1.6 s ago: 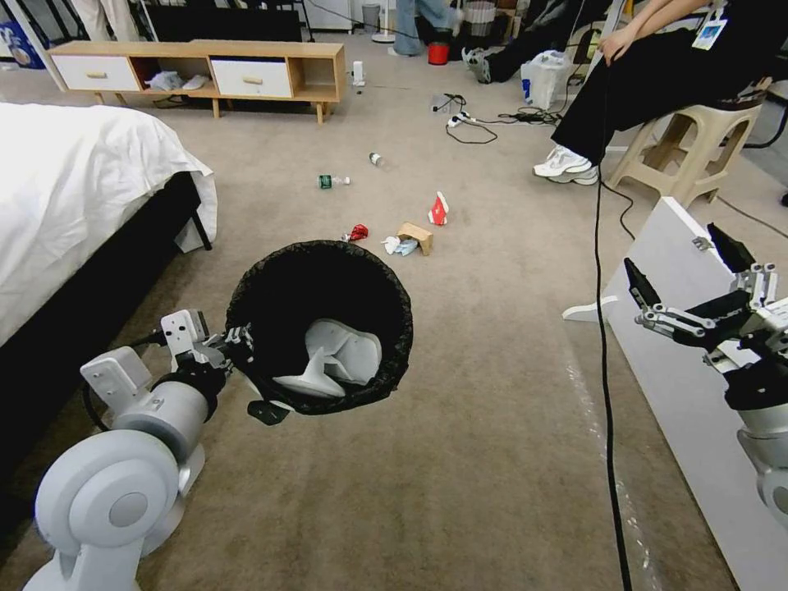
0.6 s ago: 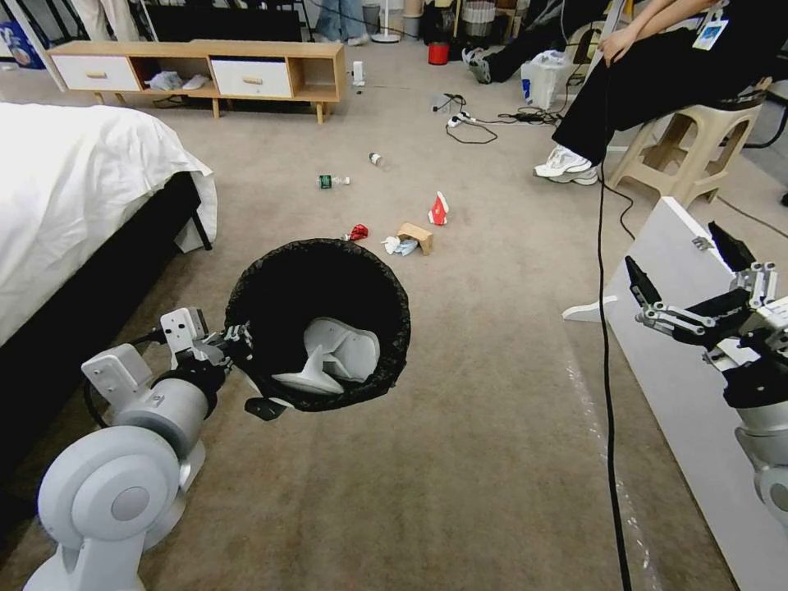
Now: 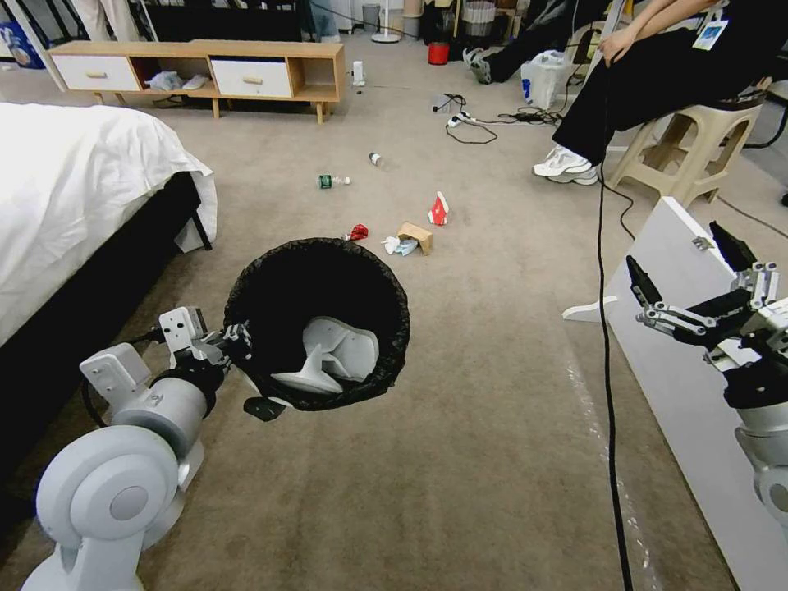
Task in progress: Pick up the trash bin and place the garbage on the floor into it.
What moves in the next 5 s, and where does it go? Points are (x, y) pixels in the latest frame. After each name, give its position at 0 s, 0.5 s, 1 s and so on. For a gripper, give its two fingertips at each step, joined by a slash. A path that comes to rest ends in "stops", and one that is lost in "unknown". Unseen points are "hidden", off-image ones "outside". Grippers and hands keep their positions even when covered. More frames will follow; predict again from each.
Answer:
brown paper bag: (416, 238) (416, 238) (417, 240) (419, 247) (420, 256) (421, 264) (423, 272) (424, 281) (426, 289) (427, 297) (428, 307)
crushed red paper cup: (438, 211) (438, 211) (440, 213) (442, 219) (444, 227) (446, 233) (448, 239) (449, 246) (450, 253) (453, 261) (454, 268)

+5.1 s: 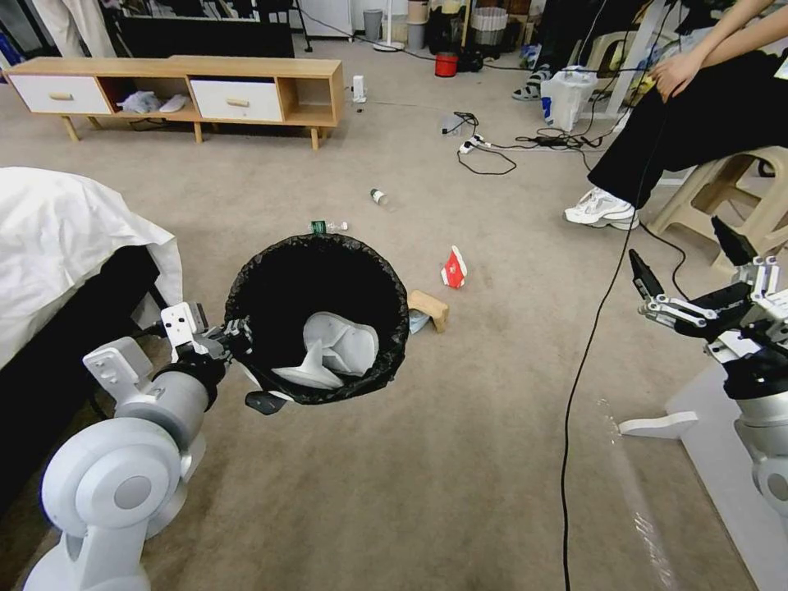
brown paper bag: (428, 309) (429, 320) (431, 332) (432, 344) (433, 356) (436, 370) (438, 386) (439, 401) (441, 417) (443, 435) (446, 454)
crushed red paper cup: (454, 270) (456, 278) (458, 287) (461, 297) (463, 307) (467, 318) (470, 329) (472, 341) (474, 352) (477, 366) (481, 380)

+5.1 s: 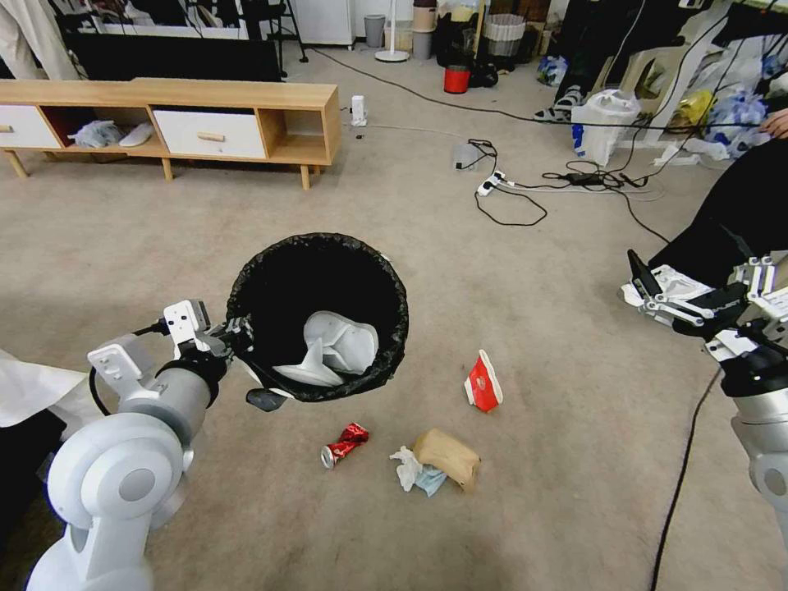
trash bin with black liner: (318, 318) (318, 318) (319, 318) (319, 319) (319, 320) (316, 323) (324, 327) (330, 332) (330, 337) stops
brown paper bag: (447, 458) (450, 481) (453, 500) stops
crushed red paper cup: (483, 384) (487, 401) (491, 415) stops
robot's left gripper: (249, 310)/(251, 310) (250, 311)/(252, 311) (250, 311)/(252, 310) (251, 311)/(252, 310) (250, 311)/(252, 310) (248, 317)/(250, 316) (261, 319)/(263, 318) (269, 326)/(270, 326) (269, 329)/(271, 329) stops
robot's right gripper: (716, 225)/(635, 256) (715, 225)/(635, 255) (715, 225)/(635, 255) (715, 227)/(636, 256) (684, 215)/(609, 248) (553, 270)/(509, 311) (530, 349)/(501, 387) (507, 431)/(507, 487) (482, 449)/(485, 508) (465, 467)/(466, 523) (482, 469)/(480, 521)

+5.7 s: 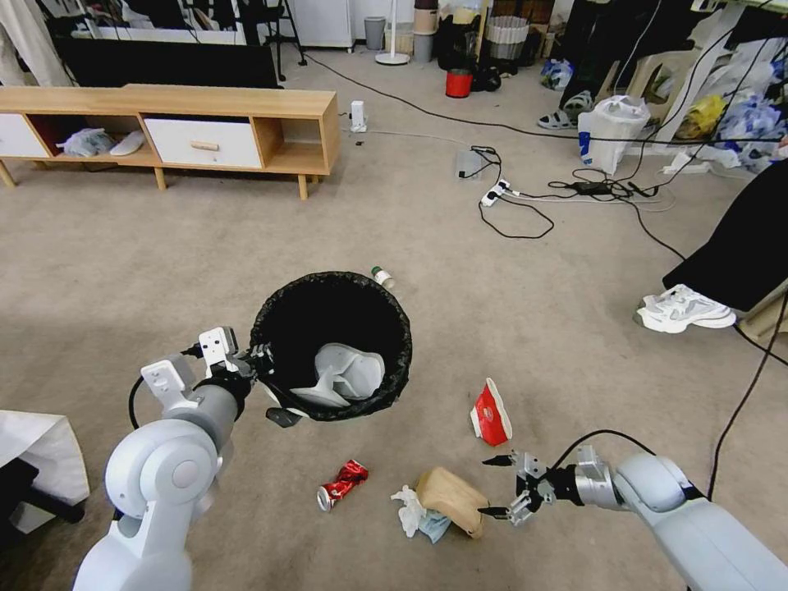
trash bin with black liner: (330, 347) (329, 347) (327, 346) (330, 346) (330, 347) (329, 347) (330, 347) (331, 347) (331, 346) (337, 360) (364, 383)
brown paper bag: (453, 500) (453, 500) (453, 500) (450, 503) (446, 509) (445, 508) (455, 496) (481, 461) (507, 427) (534, 387) (532, 348)
robot's left gripper: (269, 340)/(270, 339) (267, 340)/(269, 340) (267, 339)/(268, 339) (270, 340)/(271, 339) (269, 340)/(270, 340) (268, 340)/(270, 339) (269, 341)/(270, 340) (268, 340)/(270, 340) (270, 339)/(271, 338) (279, 351)/(280, 351) (297, 365)/(299, 365)
robot's right gripper: (486, 463)/(482, 509) (473, 463)/(467, 508) (466, 468)/(459, 511) (456, 472)/(448, 514) (448, 475)/(441, 517) (443, 487)/(440, 506) (446, 493)/(446, 493) (462, 470)/(462, 471) (502, 423)/(502, 423) (539, 380)/(539, 380) (529, 332)/(529, 333)

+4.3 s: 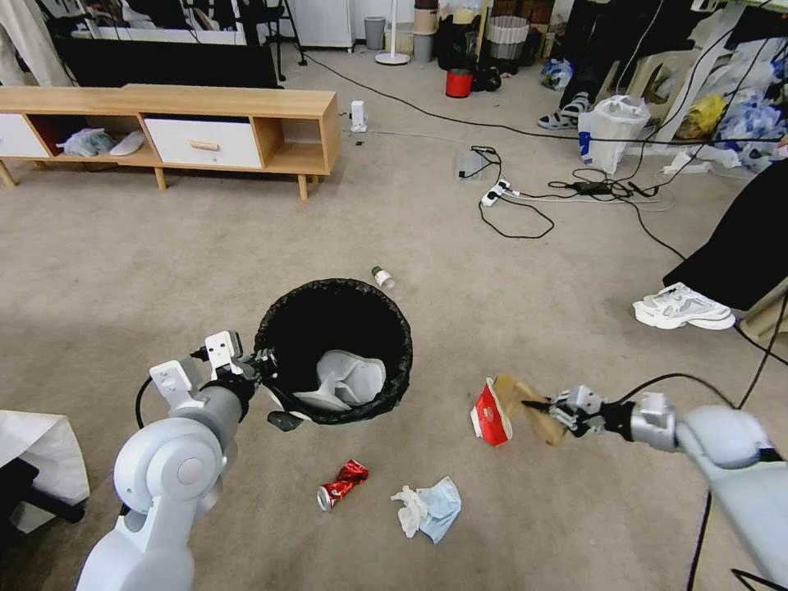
trash bin with black liner: (332, 352) (345, 372) (394, 399) (446, 418) (483, 413) (493, 406) (492, 406) (482, 407) (464, 404) (436, 388) (399, 361)
brown paper bag: (531, 410) (538, 353) (522, 340) (514, 339) (509, 352) (495, 367) (476, 379) (463, 380) (449, 379) (423, 370) (385, 345)
robot's left gripper: (272, 345)/(274, 345) (286, 360)/(288, 360) (336, 372)/(337, 372) (393, 390)/(395, 390) (431, 376)/(433, 376) (436, 369)/(437, 369) (432, 368)/(434, 368) (427, 373)/(428, 373) (412, 377)/(413, 377) (383, 364)/(384, 363) (343, 339)/(345, 339)
robot's right gripper: (526, 402)/(526, 402) (537, 348)/(536, 348) (519, 330)/(519, 330) (514, 334)/(514, 334) (512, 343)/(512, 343) (493, 374)/(493, 374) (490, 366)/(487, 390) (497, 343)/(488, 403) (512, 318)/(501, 386) (528, 293)/(513, 362) (542, 289)/(524, 352)

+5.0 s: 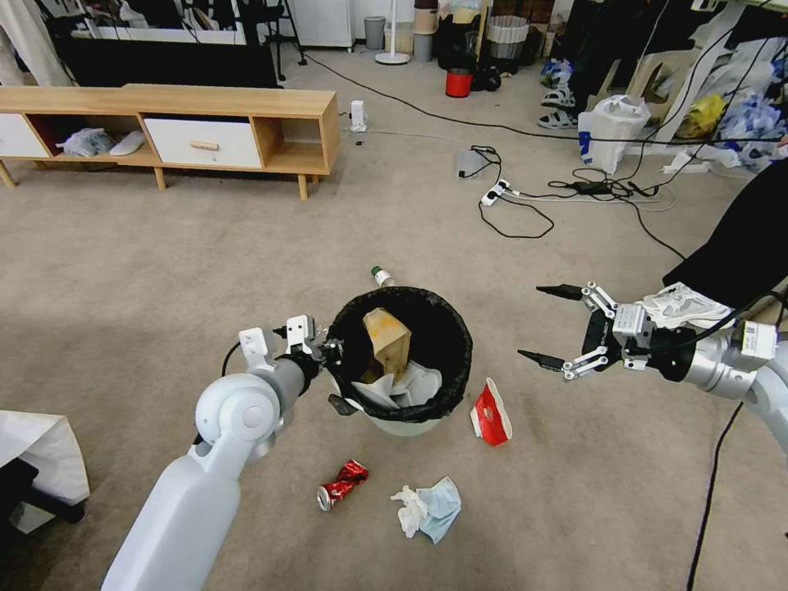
trash bin with black liner: (399, 361) (390, 351) (384, 347) (384, 349) (385, 352) (386, 353) (385, 354) (384, 358) (381, 360) stops
brown paper bag: (385, 345) (377, 335) (372, 332) (372, 335) (373, 337) (374, 338) (372, 340) (372, 343) (369, 344) stops
robot's left gripper: (343, 339)/(345, 339) (333, 329)/(334, 329) (328, 328)/(329, 327) (328, 330)/(329, 329) (329, 332)/(330, 331) (331, 333)/(332, 333) (330, 335)/(331, 334) (329, 338)/(330, 337) (325, 340)/(326, 340) stops
robot's right gripper: (542, 289)/(524, 352) (531, 319)/(515, 376) (509, 361)/(491, 407) (500, 386)/(477, 421) (500, 397)/(474, 425) (526, 392)/(499, 415) (531, 396)/(502, 417) (526, 404)/(498, 421) (528, 409)/(499, 423) (508, 413)/(480, 425) (502, 415)/(486, 422)

